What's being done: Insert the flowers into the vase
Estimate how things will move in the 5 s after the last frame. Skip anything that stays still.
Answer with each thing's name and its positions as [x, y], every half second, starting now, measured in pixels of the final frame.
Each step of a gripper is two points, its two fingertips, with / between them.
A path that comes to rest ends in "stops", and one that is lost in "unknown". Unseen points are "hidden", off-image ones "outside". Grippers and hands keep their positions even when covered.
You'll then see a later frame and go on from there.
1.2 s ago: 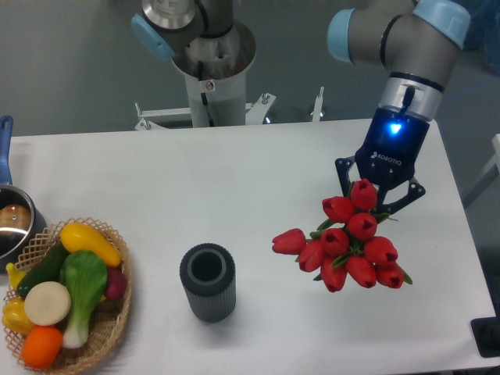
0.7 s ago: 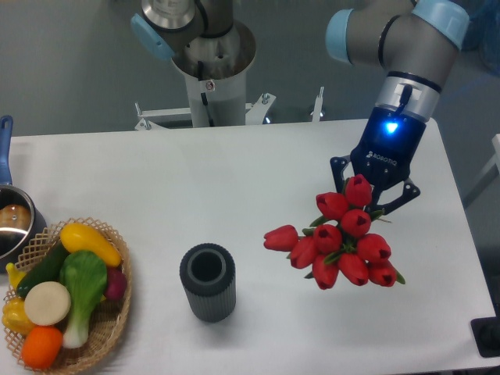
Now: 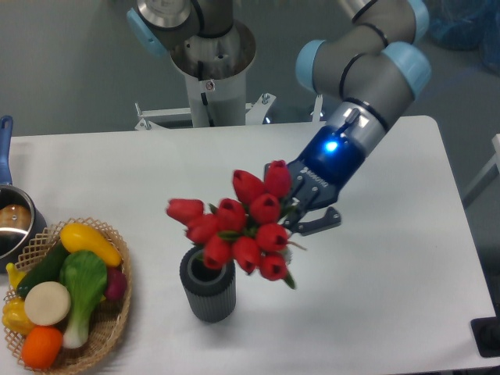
red tulip bouquet: [240, 227] [200, 198] [182, 194] [166, 191] [175, 208] [184, 225] [189, 235] [193, 239] stops
gripper: [263, 244]/[263, 244] [210, 236]/[210, 236] [179, 227]/[179, 227] [178, 226]/[178, 226] [184, 236]/[184, 236] [191, 250]/[190, 249] [194, 256]/[193, 255] [200, 262]/[199, 260] [201, 264]/[200, 262] stops

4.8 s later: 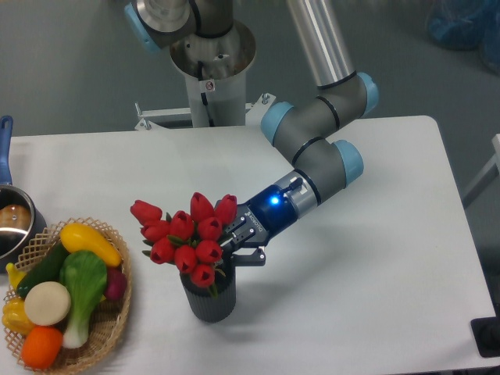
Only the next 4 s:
red tulip bouquet: [192, 243] [195, 242] [198, 241] [212, 250] [206, 262] stops
gripper: [199, 265]/[196, 262] [201, 269]/[196, 262] [206, 275]/[193, 257] [210, 277]/[192, 251] [222, 279]/[192, 239] [232, 269]/[201, 232] [278, 247]/[243, 217] [359, 183]/[312, 169] [404, 132]/[358, 124]

